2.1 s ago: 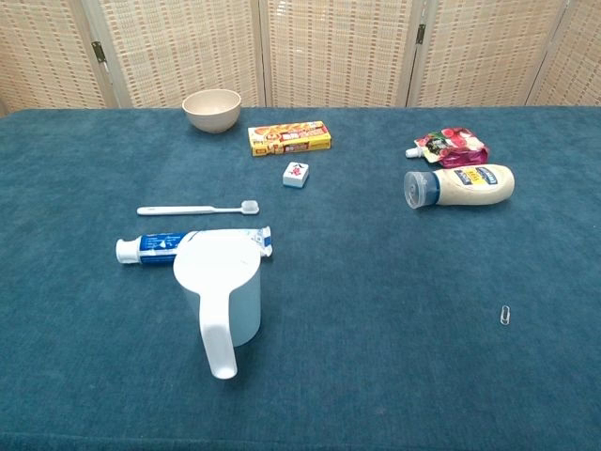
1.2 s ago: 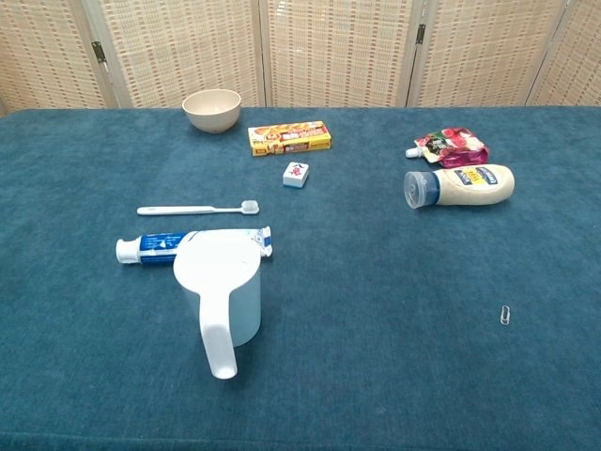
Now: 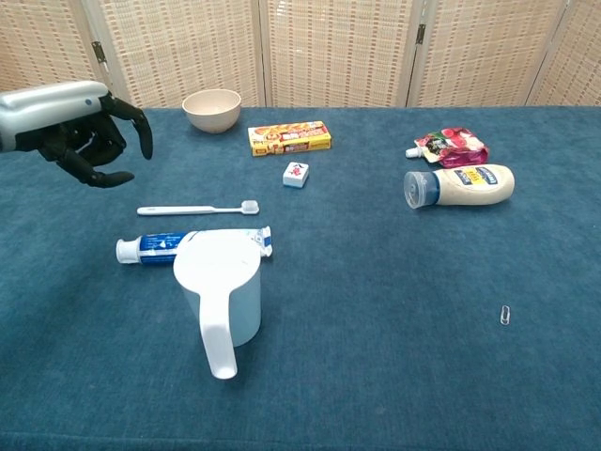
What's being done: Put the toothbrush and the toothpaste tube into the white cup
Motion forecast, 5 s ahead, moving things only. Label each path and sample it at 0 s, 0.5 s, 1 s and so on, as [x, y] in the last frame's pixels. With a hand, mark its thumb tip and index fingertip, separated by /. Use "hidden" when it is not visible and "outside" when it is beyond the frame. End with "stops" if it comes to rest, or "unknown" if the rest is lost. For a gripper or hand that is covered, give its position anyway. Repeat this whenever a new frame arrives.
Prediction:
white toothbrush: [198, 209] [198, 209] [198, 209] [198, 209] [198, 210] [196, 210] [199, 208] [213, 177] [230, 128] [260, 109] [275, 160]
left robot hand: [132, 176]/[148, 157] [173, 196]/[188, 179] [182, 208]/[193, 194] [186, 215]/[193, 204] [191, 217]/[193, 206] [190, 218]/[191, 206] [189, 213]/[193, 202] [202, 186]/[204, 173] [215, 152]/[218, 137] [245, 151]/[247, 130] [256, 201]/[260, 179]

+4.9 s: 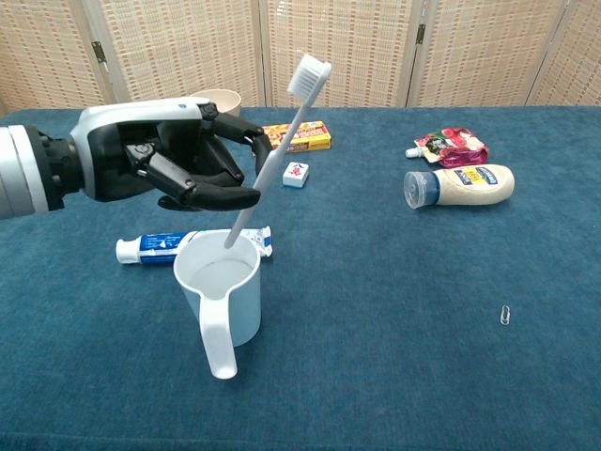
white toothbrush: [277, 152] [266, 189] [237, 266] [243, 278] stops
blue and white toothpaste tube: [193, 246] [193, 246] [193, 246] [193, 246] [193, 246] [193, 246] [192, 244] [186, 233] [185, 232] [185, 228] [183, 198]
left robot hand: [258, 195]/[262, 174] [247, 222]/[250, 202] [225, 224]/[263, 198] [197, 142]/[224, 125] [205, 204]/[235, 181] [197, 243]/[235, 213] [183, 252]/[221, 219] [174, 244]/[202, 212] [181, 247]/[203, 220] [187, 241]/[202, 219] [183, 205]/[193, 180]

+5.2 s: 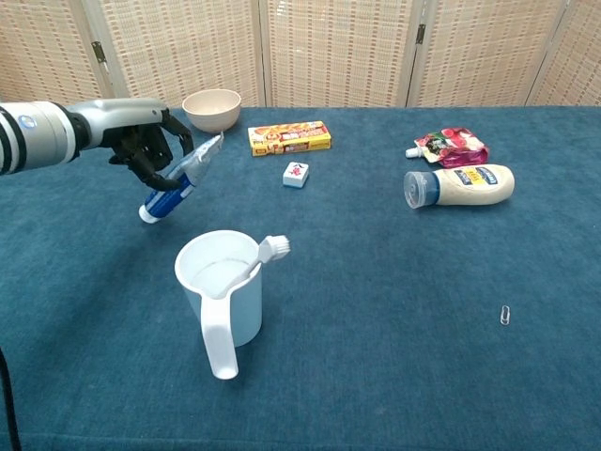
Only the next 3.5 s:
white toothbrush: [243, 278] [243, 278] [243, 278] [243, 278] [243, 279] [244, 275] [248, 263] [246, 268]
blue and white toothpaste tube: [182, 179] [175, 129] [182, 93] [200, 114] [208, 170] [210, 211] [212, 232] [200, 242]
left robot hand: [179, 184]/[189, 156] [169, 136]/[163, 115] [170, 99]/[173, 69] [188, 126]/[202, 93] [200, 189]/[217, 156] [200, 226]/[221, 190] [190, 220]/[239, 167] [123, 146]/[171, 91]

